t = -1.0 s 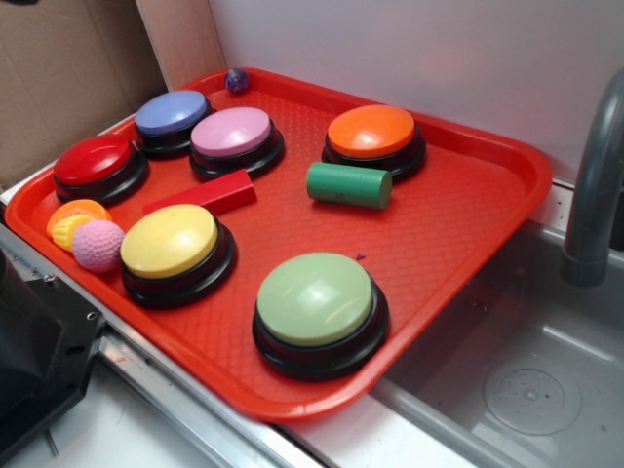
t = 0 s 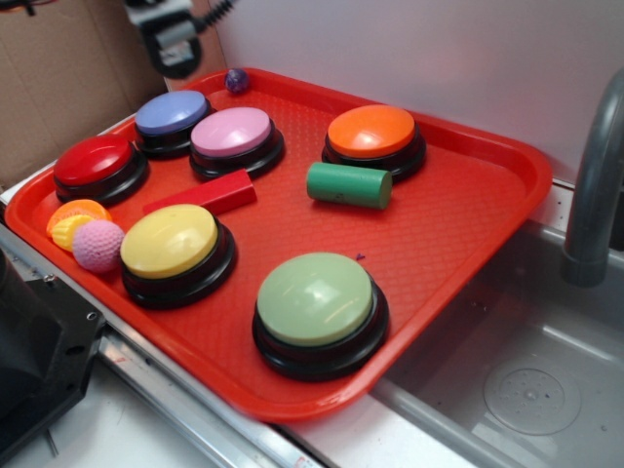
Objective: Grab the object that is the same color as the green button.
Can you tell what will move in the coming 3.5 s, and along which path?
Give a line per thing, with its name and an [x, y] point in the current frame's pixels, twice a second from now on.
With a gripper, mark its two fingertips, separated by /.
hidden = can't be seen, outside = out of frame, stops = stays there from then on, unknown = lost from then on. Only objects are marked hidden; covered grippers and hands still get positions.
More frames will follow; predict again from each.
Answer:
green cylinder block: [349, 185] [349, 185] [349, 185] [349, 186] [349, 189] [349, 189] [338, 176] [313, 150]
robot's right gripper: [154, 17]/[180, 58] [315, 69]/[302, 122] [366, 127]/[333, 179] [393, 163]/[351, 211] [416, 170]/[367, 220] [414, 172]/[364, 219] [405, 185]/[367, 221] [383, 170]/[355, 206]

